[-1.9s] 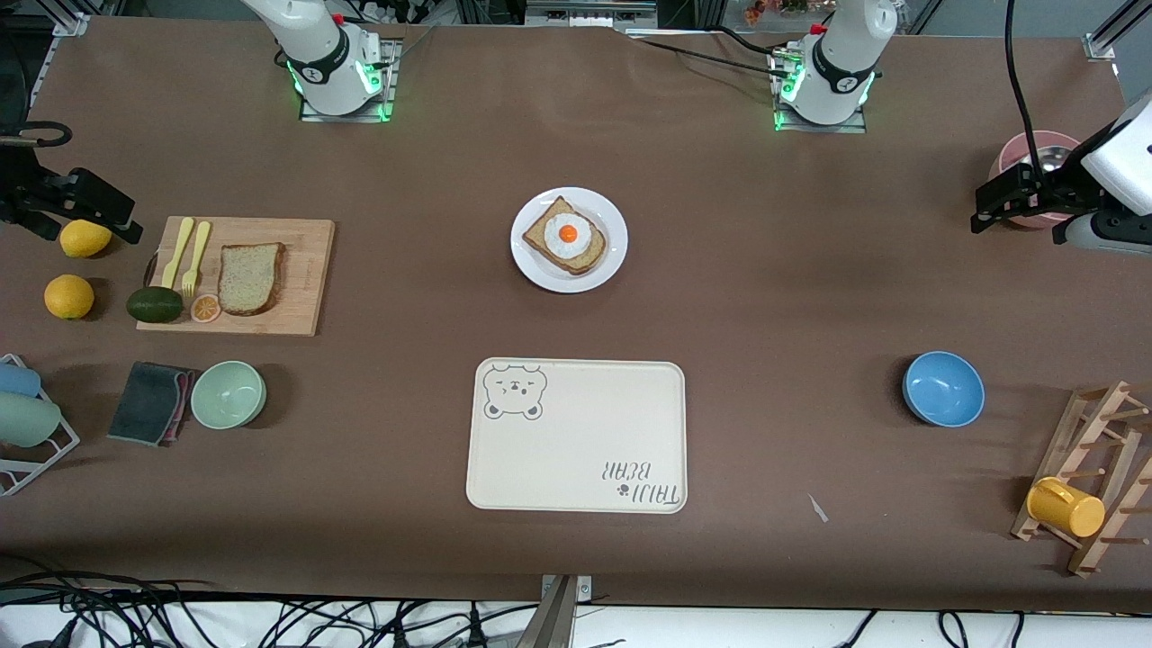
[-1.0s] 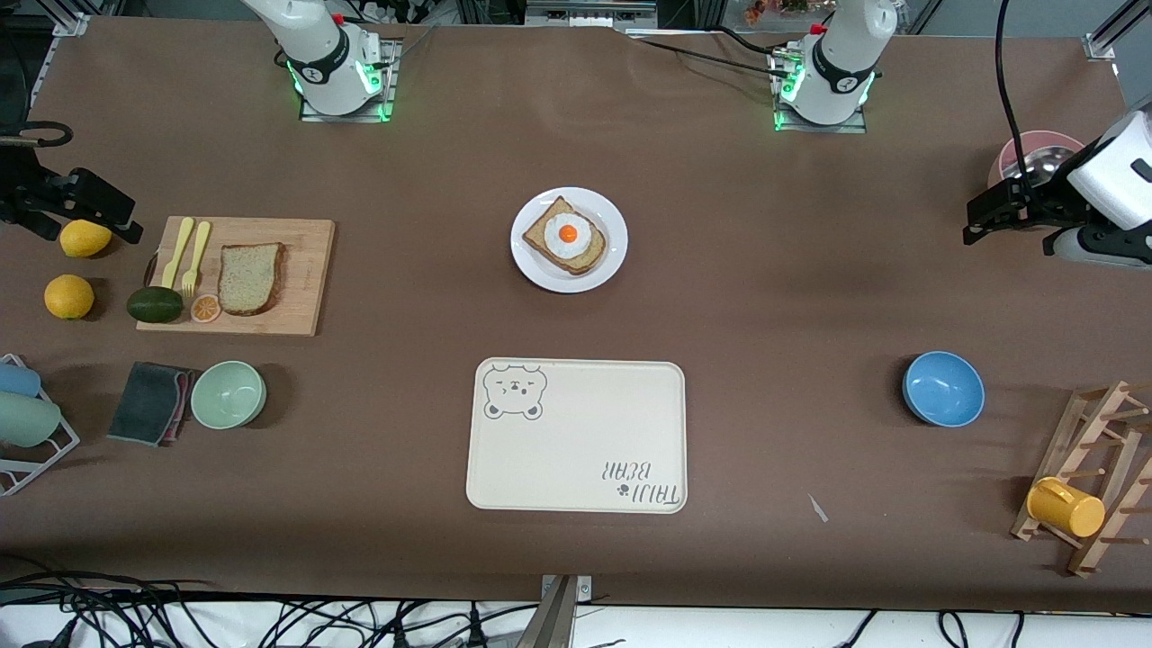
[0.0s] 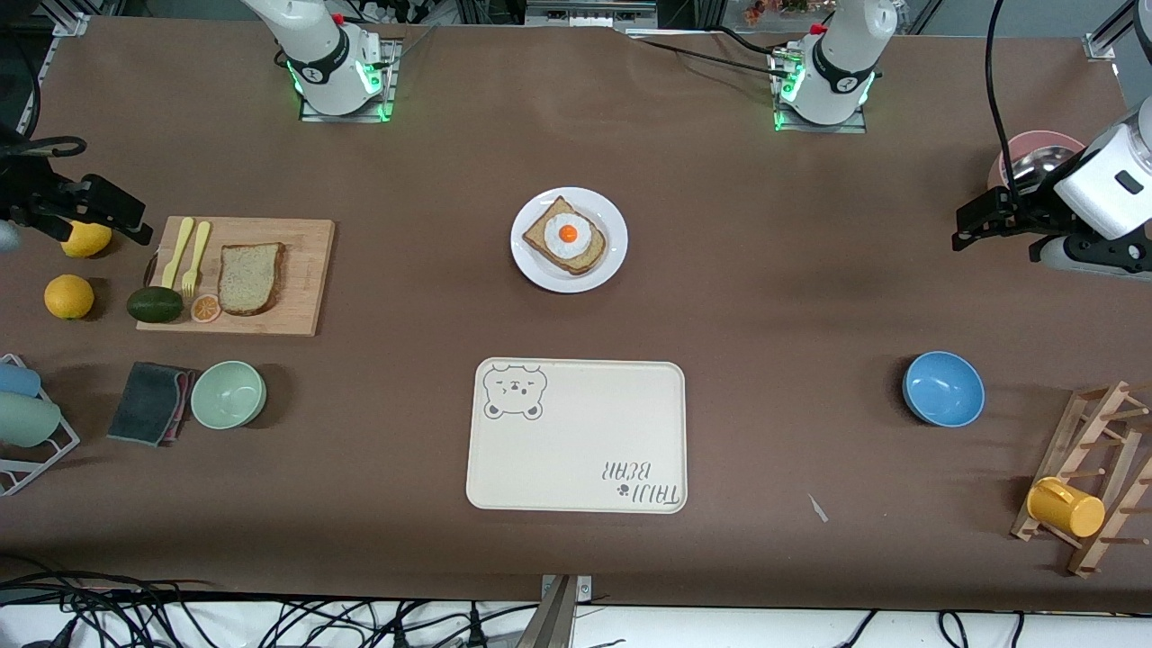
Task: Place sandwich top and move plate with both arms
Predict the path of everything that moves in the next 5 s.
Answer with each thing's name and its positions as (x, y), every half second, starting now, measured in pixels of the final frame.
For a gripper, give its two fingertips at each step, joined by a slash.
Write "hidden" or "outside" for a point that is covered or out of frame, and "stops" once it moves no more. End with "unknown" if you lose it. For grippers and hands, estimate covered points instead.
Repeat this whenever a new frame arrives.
plain bread slice: (250, 277) (250, 277) (250, 277) (250, 277) (250, 277) (250, 277) (250, 277) (250, 277) (291, 256) (333, 235) hidden
robot's left gripper: (957, 242)/(1028, 253) (913, 266)/(974, 275) (880, 275)/(938, 280) (816, 278)/(864, 290) (806, 273)/(852, 289) (803, 271)/(849, 287) (795, 266)/(839, 283) (825, 262)/(874, 280) (874, 231)/(933, 250) (901, 228)/(966, 245) (900, 224)/(965, 240)
robot's right gripper: (72, 235)/(145, 238) (77, 238)/(149, 240) (125, 253)/(190, 257) (196, 271)/(248, 288) (235, 278)/(276, 295) (245, 285)/(280, 299) (255, 291)/(277, 299) (260, 294)/(269, 298) (267, 281)/(271, 282) (322, 255)/(326, 257) (460, 218)/(464, 219)

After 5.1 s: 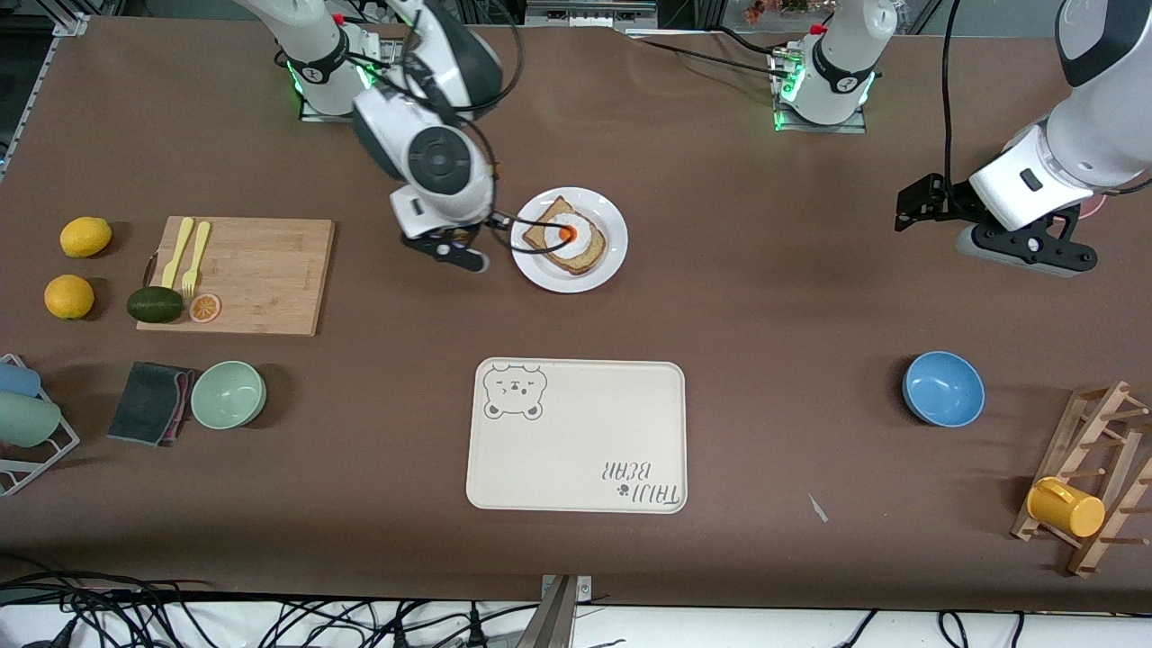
robot's left gripper: (900, 224)/(964, 240) (893, 223)/(955, 239) (889, 226)/(949, 240) (889, 223)/(949, 238) (884, 222)/(937, 237) (897, 224)/(938, 241) (869, 248)/(893, 263) (861, 245)/(875, 264) (811, 239)/(818, 259) (749, 227)/(750, 250) (703, 233)/(701, 257)
robot's right gripper: (475, 216)/(478, 217) (549, 219)/(552, 220) (567, 238)/(571, 239) (583, 245)/(586, 246) (569, 246)/(597, 254) (522, 247)/(572, 260) (415, 266)/(470, 274) (271, 287)/(332, 291) (155, 278)/(219, 279) (111, 258)/(171, 265) (106, 261)/(167, 267)

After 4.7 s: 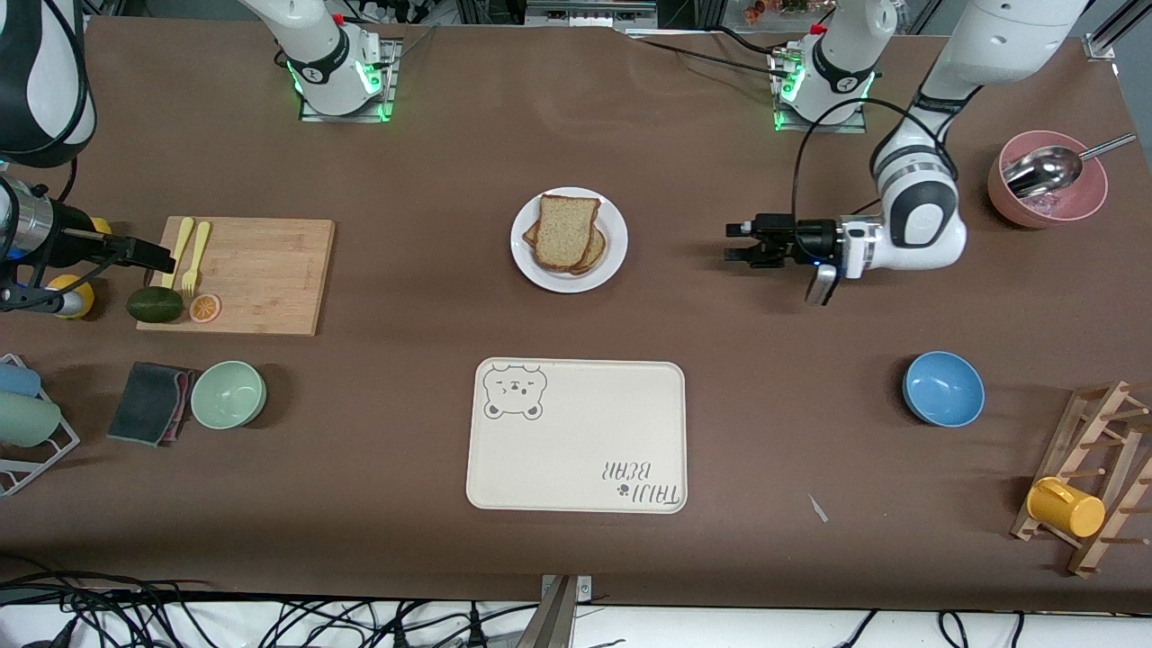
robot's left gripper: (727, 231)/(725, 254) (692, 233)/(689, 257) (662, 229)/(663, 252) (638, 229)/(644, 249) (630, 227)/(636, 243) (626, 227)/(631, 239) (624, 228)/(631, 239) (618, 229)/(624, 238) (616, 230)/(620, 237) stops
robot's right gripper: (110, 259)/(171, 266) (108, 272)/(167, 278) (105, 279)/(166, 283) (108, 280)/(171, 283) (107, 284)/(172, 285) (100, 282)/(166, 284) (94, 283)/(161, 284) (95, 283)/(162, 284) stops

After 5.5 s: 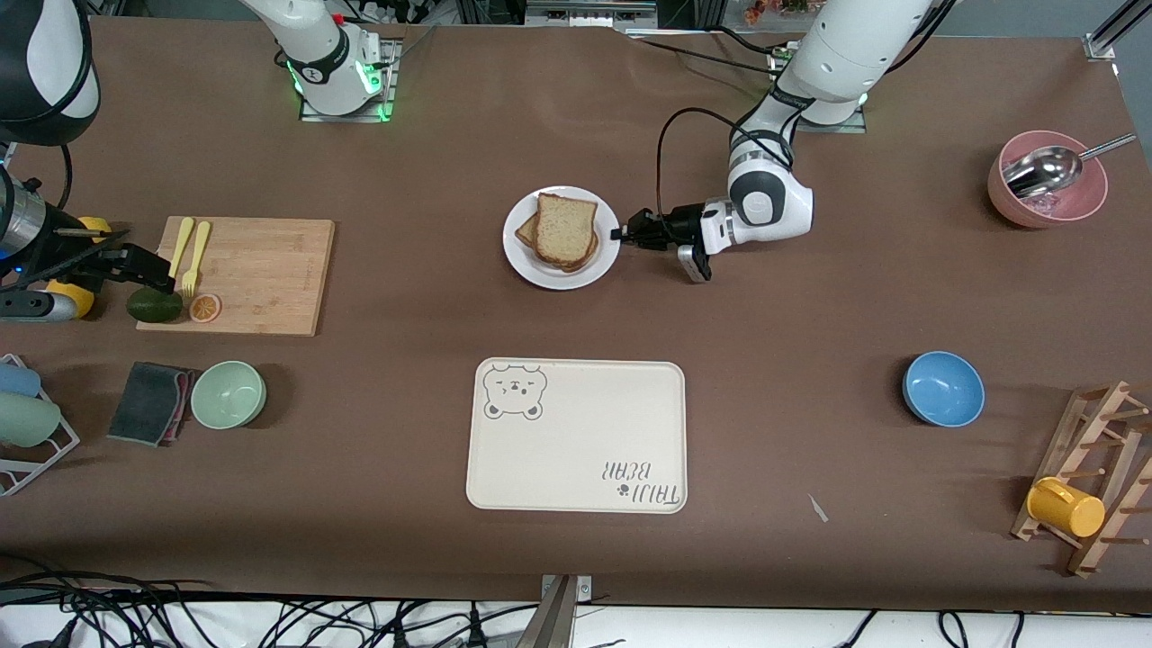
plain bread slice: (565, 229) (569, 230) (569, 236) (571, 239) (579, 247) (589, 265) (600, 284) (612, 311) (606, 342) (597, 371) (593, 388)
white round plate: (562, 238) (562, 239) (562, 243) (564, 247) (572, 254) (582, 273) (593, 291) (605, 320) (598, 350) (588, 378) (584, 395)
toast with fried egg: (558, 232) (558, 234) (558, 239) (560, 242) (566, 251) (576, 269) (586, 288) (598, 316) (591, 347) (581, 377) (578, 393)
robot's left gripper: (611, 236)/(612, 237) (611, 237)/(612, 238) (610, 241)/(611, 242) (613, 241)/(614, 242) (622, 248)/(623, 249) (639, 259)/(640, 259) (647, 282)/(648, 282) (666, 309)/(667, 310) (657, 337)/(658, 337) (647, 365)/(648, 365) (642, 379)/(642, 379)

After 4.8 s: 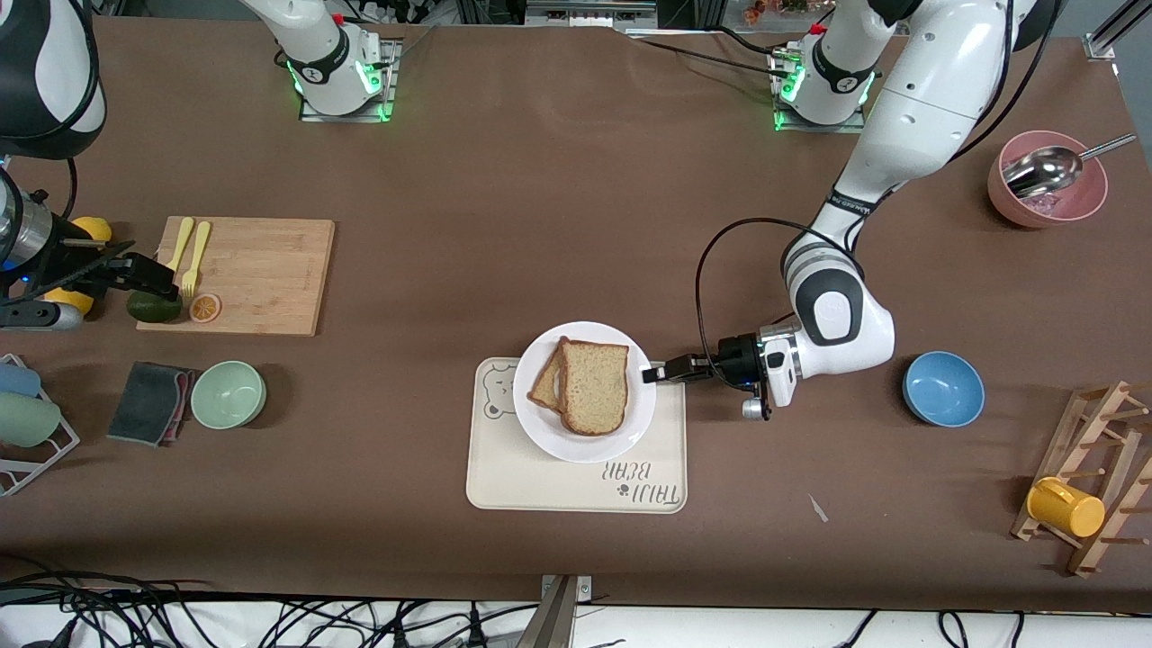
plain bread slice: (592, 385) (594, 394) (592, 402) (592, 409) (592, 419) stops
white round plate: (583, 392) (587, 399) (585, 407) (587, 414) (587, 423) stops
toast with fried egg: (578, 391) (580, 398) (580, 405) (581, 412) (583, 421) stops
robot's left gripper: (642, 376)/(643, 377) (642, 384)/(643, 384) (640, 393)/(641, 394) (640, 399)/(641, 399) (639, 405)/(640, 406) (638, 406)/(639, 406) (638, 406)/(639, 406) (630, 406)/(636, 407) (632, 407)/(639, 408) (640, 412)/(648, 413) (669, 405)/(678, 408)

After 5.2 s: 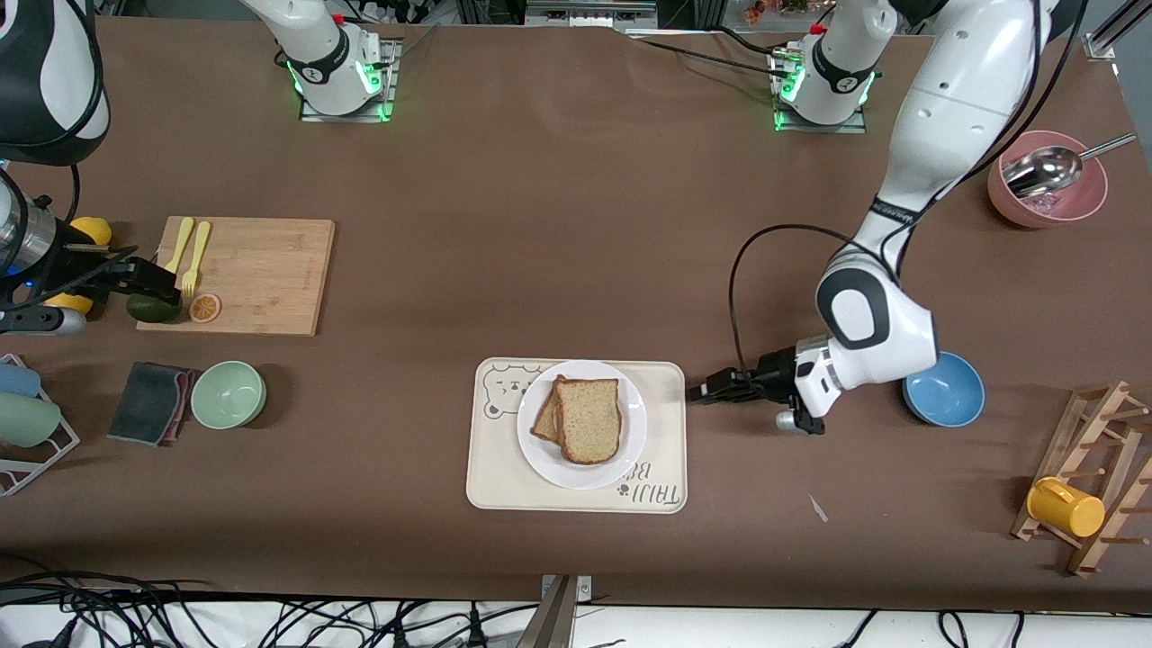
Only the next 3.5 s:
robot's left gripper: (690, 395)/(701, 398) (759, 356)/(787, 369) (864, 311)/(909, 331) (924, 266)/(981, 278) (972, 217)/(1037, 226) (1010, 208)/(1085, 216) (1000, 217)/(1079, 227) unknown
robot's right gripper: (110, 297)/(175, 298) (110, 297)/(175, 299) (97, 296)/(164, 298) (66, 282)/(137, 284) (55, 251)/(126, 252) (62, 226)/(131, 228) (65, 227)/(134, 228) unknown

